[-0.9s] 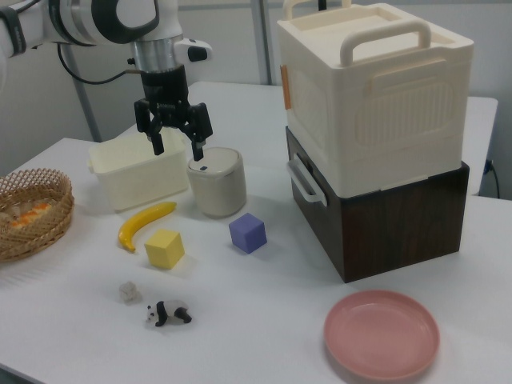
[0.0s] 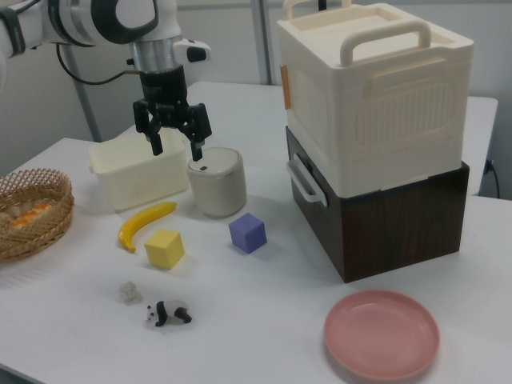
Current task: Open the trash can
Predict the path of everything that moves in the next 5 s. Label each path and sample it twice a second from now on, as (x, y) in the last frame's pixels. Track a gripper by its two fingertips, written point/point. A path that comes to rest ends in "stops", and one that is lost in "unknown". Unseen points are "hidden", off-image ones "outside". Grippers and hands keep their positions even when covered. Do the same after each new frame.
gripper: (198, 159)/(161, 154) (197, 160)/(161, 155) (197, 160)/(161, 155) (198, 161)/(162, 156) (210, 149)/(174, 146) (244, 140)/(206, 142) (247, 154)/(214, 156) (218, 147)/(206, 145) (222, 142)/(215, 140) (221, 150)/(214, 149) (215, 162)/(210, 161)

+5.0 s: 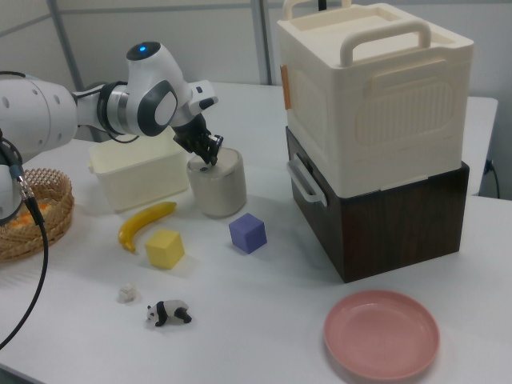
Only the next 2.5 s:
gripper: (215, 162)/(209, 161) (216, 160)/(210, 160) (213, 137)/(206, 136) (191, 144)/(165, 141) (194, 155)/(157, 150) (193, 159)/(156, 155)

